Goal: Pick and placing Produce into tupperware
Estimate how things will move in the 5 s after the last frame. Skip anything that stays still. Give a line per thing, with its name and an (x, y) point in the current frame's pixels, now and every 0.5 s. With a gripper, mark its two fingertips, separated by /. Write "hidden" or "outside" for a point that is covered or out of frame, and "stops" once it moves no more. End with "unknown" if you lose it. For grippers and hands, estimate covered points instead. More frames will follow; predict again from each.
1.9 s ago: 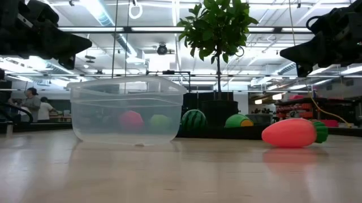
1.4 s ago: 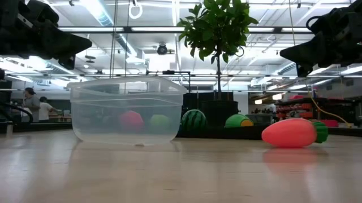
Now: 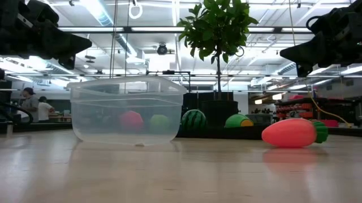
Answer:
robot's right gripper: (280, 55)/(279, 55) (280, 55)/(279, 55) (280, 55)/(279, 55) (280, 55)/(279, 55) (280, 55)/(279, 55) (280, 54)/(280, 55) (281, 53)/(279, 54) (289, 18)/(279, 30) outside outside outside/(266, 12)

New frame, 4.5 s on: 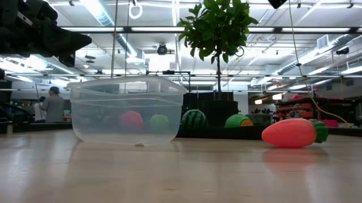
robot's right gripper: outside outside/(266, 12) (293, 20)/(270, 32) (291, 59)/(270, 63) (288, 79)/(269, 82) (289, 74)/(271, 81) (306, 99)/(278, 101) (300, 117)/(275, 116) (305, 133)/(278, 130) (298, 133)/(273, 130) (303, 153)/(276, 147)

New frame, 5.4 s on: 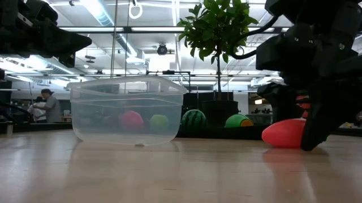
orange toy carrot: (294, 133) (294, 133) (291, 127) (275, 102) (232, 60) (192, 37) (165, 34) (144, 48) (133, 71) (145, 86) (142, 106)
robot's right gripper: (303, 153)/(276, 147) (298, 152)/(280, 148) (294, 147)/(277, 144) (285, 130)/(269, 128) (225, 63)/(215, 66) (175, 38)/(172, 43) (157, 22)/(155, 27) (122, 52)/(121, 55) (127, 75)/(126, 77) (141, 93)/(137, 94) (148, 97)/(141, 97)

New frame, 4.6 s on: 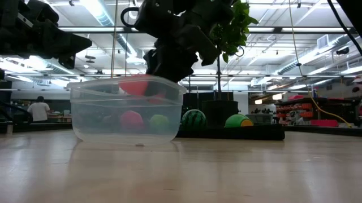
orange toy carrot: (147, 89) (141, 110) (136, 128) stops
robot's right gripper: (145, 96)/(140, 96) (149, 98)/(142, 98) (149, 96)/(141, 96) (134, 52)/(130, 55) outside/(167, 4) outside (244, 14)/(241, 24) (241, 49)/(246, 53) (229, 68)/(238, 72) (226, 79)/(239, 83) (227, 103)/(244, 104)

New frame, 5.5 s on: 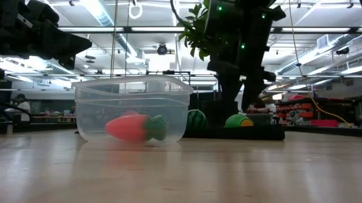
green toy corn cob: (239, 123) (239, 123) (239, 123) (238, 122) (238, 121) (237, 117) (233, 102) (230, 96) (227, 90) (213, 67) (196, 40)
robot's right gripper: (226, 110)/(244, 110) (227, 125)/(245, 123) (226, 136)/(244, 132) (227, 136)/(243, 132) (229, 135)/(241, 133) (231, 127)/(242, 125) (227, 109)/(238, 110) (226, 104)/(237, 105) (224, 102)/(235, 104) (192, 53)/(202, 61) (175, 26)/(184, 38)

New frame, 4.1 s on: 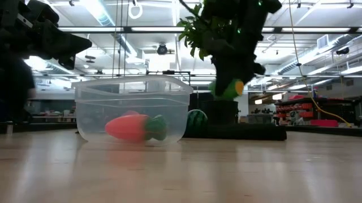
orange toy carrot: (136, 128) (136, 128) (136, 128) (136, 128) (136, 128) (136, 128) (138, 127) (138, 126) (139, 124) (142, 126) (147, 126)
green toy corn cob: (226, 89) (209, 62) (192, 35) (176, 18) (162, 43) (148, 69) (147, 91) (150, 95) (149, 95) (141, 98) (138, 107)
clear plastic tupperware: (132, 111) (132, 111) (132, 111) (132, 111) (132, 111) (132, 111) (134, 110) (137, 108) (140, 108) (137, 110) (136, 110)
robot's right gripper: (219, 96)/(229, 98) (186, 44)/(196, 53) (172, 21)/(181, 34) (165, 9)/(173, 24) (146, 27)/(156, 42) (134, 67)/(145, 79) (135, 97)/(146, 105) (137, 99)/(149, 108) (136, 97)/(149, 108) (135, 94)/(149, 107) (132, 69)/(147, 81)

